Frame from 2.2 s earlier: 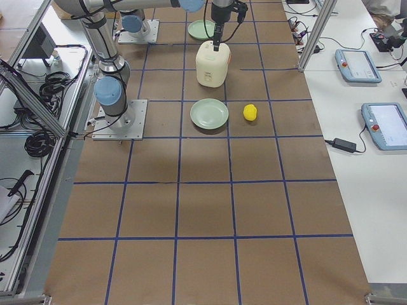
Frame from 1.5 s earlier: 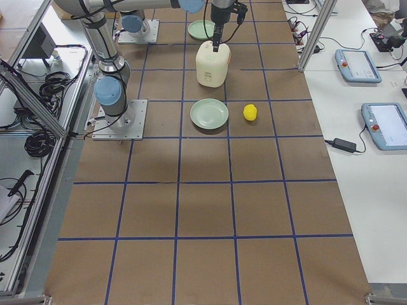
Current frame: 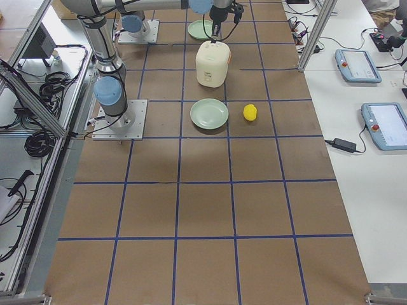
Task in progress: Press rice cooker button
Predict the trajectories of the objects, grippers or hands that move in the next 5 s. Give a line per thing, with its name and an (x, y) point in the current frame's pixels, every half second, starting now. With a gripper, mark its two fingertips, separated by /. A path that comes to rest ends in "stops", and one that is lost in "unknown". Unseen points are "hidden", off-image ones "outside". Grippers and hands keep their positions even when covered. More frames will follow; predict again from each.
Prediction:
black robot gripper: (214, 43)/(214, 42) (212, 49)/(212, 47) (210, 54)/(210, 53) (211, 56)/(211, 54) (211, 56)/(211, 55) stops

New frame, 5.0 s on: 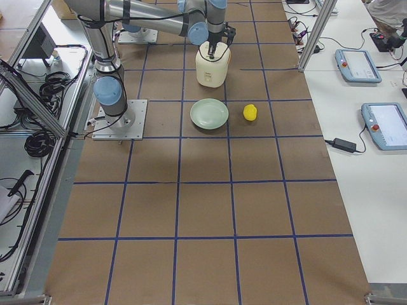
cream rice cooker lid: (213, 52) (213, 52) (213, 52) (213, 51) (213, 49) (215, 41) (216, 33) (217, 29) stops
black robot gripper: (212, 59)/(212, 58) (212, 59)/(212, 58) (213, 58)/(213, 57) (213, 57)/(213, 56) (213, 56)/(213, 55) (216, 52)/(216, 51) (218, 49)/(218, 48) (220, 47)/(220, 46) stops

